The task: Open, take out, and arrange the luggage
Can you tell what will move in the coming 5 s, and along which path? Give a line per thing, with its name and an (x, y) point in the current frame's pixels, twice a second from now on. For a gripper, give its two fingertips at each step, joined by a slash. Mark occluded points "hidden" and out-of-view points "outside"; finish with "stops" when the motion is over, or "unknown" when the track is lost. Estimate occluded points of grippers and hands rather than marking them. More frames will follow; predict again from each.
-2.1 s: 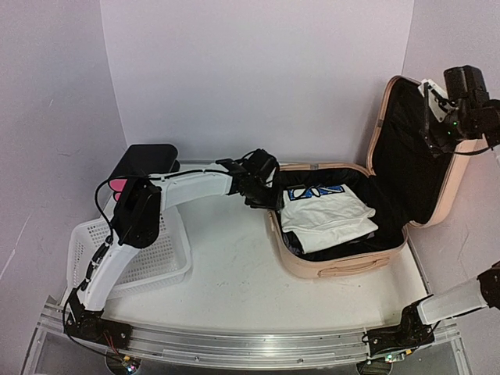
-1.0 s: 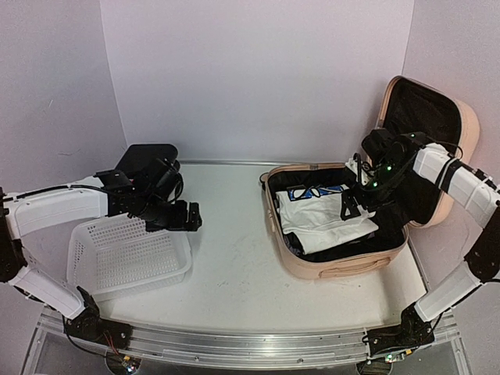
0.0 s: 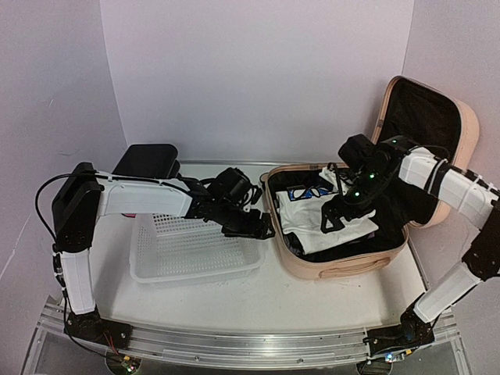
white shirt with blue print: (325, 216) (325, 216) (325, 216) (325, 216) (326, 213) (329, 213) (330, 212) (332, 212) (334, 212) (329, 215) (311, 213)
robot's left gripper: (249, 234)/(273, 236) (235, 221)/(257, 226) (221, 221)/(244, 226) (221, 221)/(243, 225) (221, 223)/(243, 221) (265, 219)/(285, 194) (288, 221)/(300, 193) (306, 218)/(314, 196) (310, 204)/(311, 201) (302, 203)/(304, 201) (288, 196)/(290, 195)
robot's right gripper: (323, 231)/(346, 219) (301, 239)/(314, 223) (300, 244)/(311, 226) (303, 239)/(309, 229) (308, 228)/(309, 227) (312, 220)/(313, 220) (315, 213)/(316, 213) (315, 214)/(315, 213) (316, 211)/(317, 210) (314, 211)/(331, 211) (327, 199)/(348, 206)

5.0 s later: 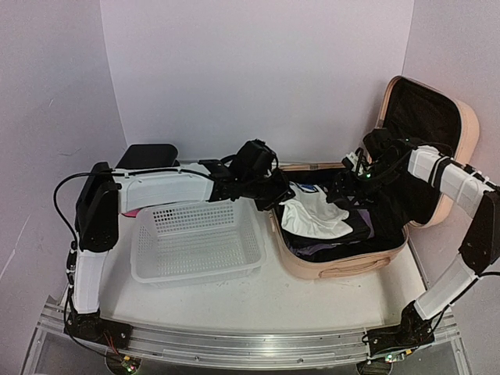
white shirt with blue print: (313, 213) (278, 220) (230, 225) (208, 243) (204, 245) (199, 246) (195, 246) stops
robot's left gripper: (290, 196)/(292, 195) (252, 204)/(254, 203) (197, 219)/(199, 218) (182, 246)/(184, 246) (171, 252)/(173, 252) (130, 238)/(149, 240) (161, 236)/(166, 236) (152, 274)/(160, 274) (155, 212)/(180, 211) (176, 192)/(204, 198) (186, 168)/(214, 174)
robot's right gripper: (327, 201)/(349, 207) (325, 199)/(347, 207) (323, 202)/(344, 208) (306, 212)/(328, 213) (291, 221)/(314, 219) (295, 225)/(321, 218) (301, 222)/(327, 214) (311, 221)/(338, 214) (317, 237)/(334, 215) (322, 242)/(324, 218) (317, 238)/(313, 213)

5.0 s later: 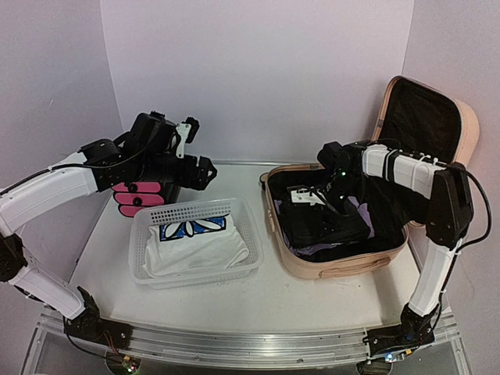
folded black jeans: (324, 220) (324, 220) (324, 220) (320, 218) (320, 216) (320, 216) (320, 215) (322, 213) (323, 213) stops
robot's left gripper: (186, 168)/(214, 174) (173, 162)/(201, 168) (172, 166)/(201, 172) (172, 166)/(201, 172) (173, 165)/(201, 171) (173, 164)/(201, 170) (173, 165)/(201, 170) (175, 163)/(203, 168) (218, 167)/(242, 155) (266, 207)/(284, 183) (288, 211)/(301, 183)
robot's right gripper: (317, 238)/(313, 213) (305, 245)/(300, 220) (306, 251)/(299, 225) (297, 240)/(292, 213) (294, 233)/(292, 217) (295, 228)/(294, 222) (297, 224)/(297, 218) (302, 216)/(303, 211) (304, 213)/(305, 208) (304, 213)/(306, 208) (309, 204)/(311, 199)

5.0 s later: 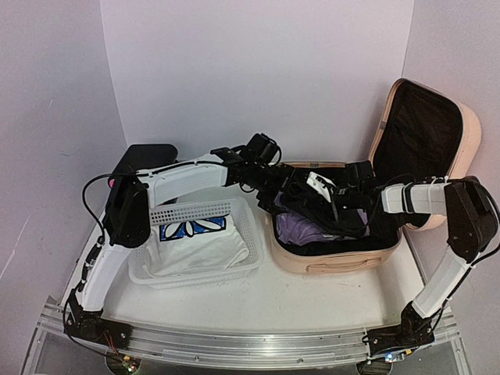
folded black jeans: (324, 209) (324, 209) (328, 206) (328, 206) (328, 204) (312, 192) (282, 192) (241, 208) (218, 218) (211, 226) (201, 238)
robot's left gripper: (286, 212)/(300, 184) (294, 211)/(305, 182) (297, 216)/(307, 194) (304, 199)/(306, 196) (309, 195)/(312, 192) (315, 181)/(318, 179) (253, 170)/(257, 168) (192, 198)/(196, 195) (182, 214)/(185, 212) (175, 233)/(179, 231) (166, 243)/(172, 240)
robot's right gripper: (309, 204)/(311, 199) (309, 204)/(311, 199) (313, 202)/(315, 196) (312, 206)/(315, 195) (337, 187)/(359, 172) (356, 189)/(383, 182) (349, 187)/(375, 181) (341, 187)/(366, 183) (337, 189)/(362, 185) stops

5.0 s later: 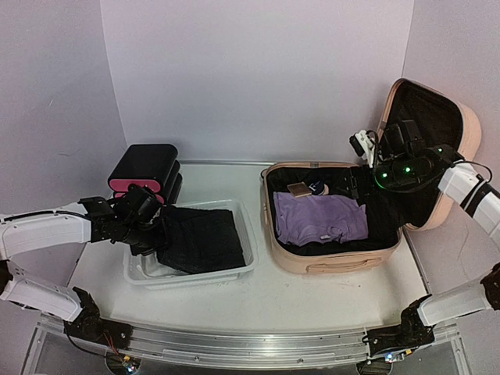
robot's left gripper: (160, 245)/(169, 241) (143, 233)/(162, 227) (181, 214)/(209, 210) (209, 190)/(233, 194) (194, 176)/(216, 180) (192, 171)/(213, 175) (191, 172)/(212, 176) (191, 172)/(212, 176) (189, 175)/(211, 178) stops
robot's right gripper: (335, 188)/(359, 184) (333, 193)/(357, 189) (324, 205)/(348, 202) (302, 248)/(314, 230) (284, 241)/(292, 223) (280, 239)/(288, 220) (281, 234)/(285, 224) (289, 224)/(293, 219) (288, 227)/(293, 221) (284, 236)/(291, 226) (285, 234)/(288, 228)

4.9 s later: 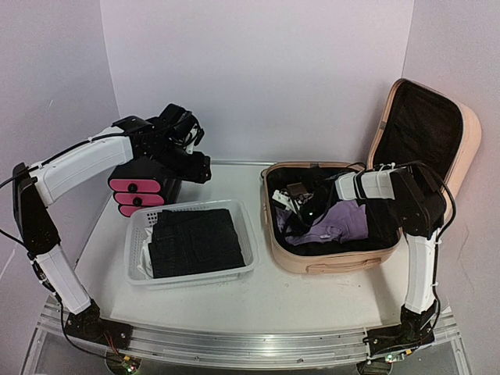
purple shirt: (322, 220) (322, 219) (324, 218) (326, 216) (327, 216) (328, 217) (328, 218) (330, 219) (326, 219) (312, 222) (291, 226)
robot's left gripper: (187, 175)/(209, 178) (186, 176)/(209, 179) (187, 168)/(216, 155) (249, 215)/(268, 190) (282, 209)/(292, 181) (289, 212)/(296, 185) (288, 213)/(297, 191) (291, 216)/(298, 202) (297, 213)/(298, 212) (290, 201)/(292, 200) (264, 208)/(265, 208)
robot's right gripper: (284, 234)/(288, 228) (290, 228)/(290, 227) (296, 216)/(297, 215) (299, 208)/(300, 207) (299, 206)/(300, 206) (303, 206)/(303, 206) (301, 211)/(302, 210) (299, 213)/(300, 212) (301, 217)/(302, 214) (314, 199)/(330, 183) (324, 192)/(343, 177)

